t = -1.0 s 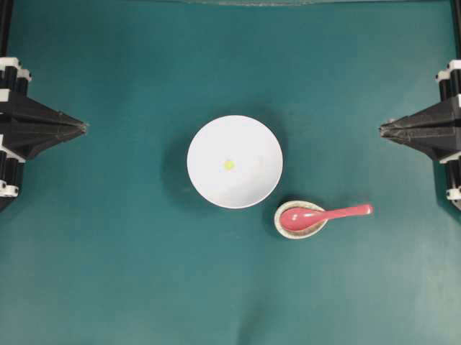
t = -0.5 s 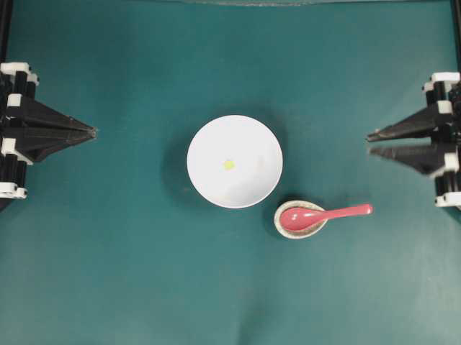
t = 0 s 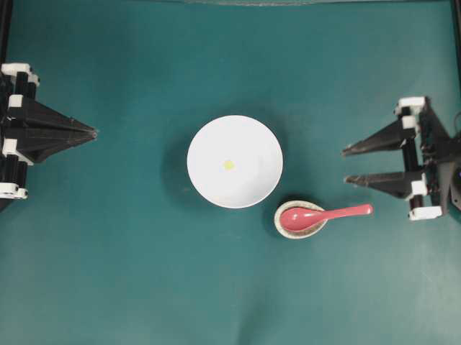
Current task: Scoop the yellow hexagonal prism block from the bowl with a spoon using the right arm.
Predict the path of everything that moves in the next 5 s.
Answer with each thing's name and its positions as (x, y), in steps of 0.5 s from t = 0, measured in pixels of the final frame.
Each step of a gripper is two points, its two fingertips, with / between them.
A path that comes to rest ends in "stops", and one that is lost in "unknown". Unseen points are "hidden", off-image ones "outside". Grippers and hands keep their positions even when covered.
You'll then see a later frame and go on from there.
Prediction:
red soup spoon: (321, 216) (321, 216) (321, 216) (321, 216) (321, 216) (321, 216) (318, 210) (306, 184) (292, 161) (273, 154) (264, 156)
robot's right gripper: (354, 189)/(348, 141) (345, 206)/(339, 163) (339, 225)/(333, 186) (337, 230)/(331, 192) (337, 232)/(331, 195) (336, 226)/(333, 201) (336, 223)/(332, 197) (322, 198)/(321, 172) (306, 168)/(309, 142) (284, 163)/(287, 138) (277, 168)/(281, 144)

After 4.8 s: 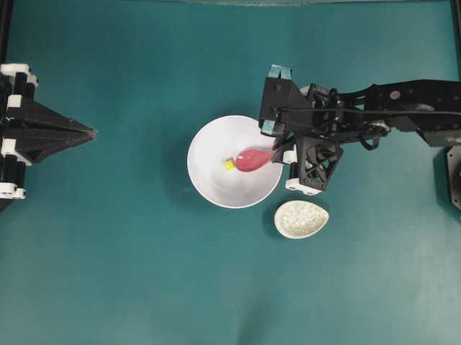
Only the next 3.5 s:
red soup spoon: (268, 156) (258, 156) (247, 156) (235, 154) (228, 149) (227, 138) (252, 119) (261, 113)
yellow hexagonal prism block: (229, 165) (220, 165) (210, 164) (200, 160) (197, 153) (195, 141) (224, 119) (236, 112)
robot's right gripper: (277, 166)/(281, 142) (269, 167)/(273, 143) (251, 167)/(254, 143) (240, 164)/(244, 139) (234, 158)/(238, 133) (238, 152)/(242, 126) (268, 130)/(273, 102) (282, 129)/(286, 100)

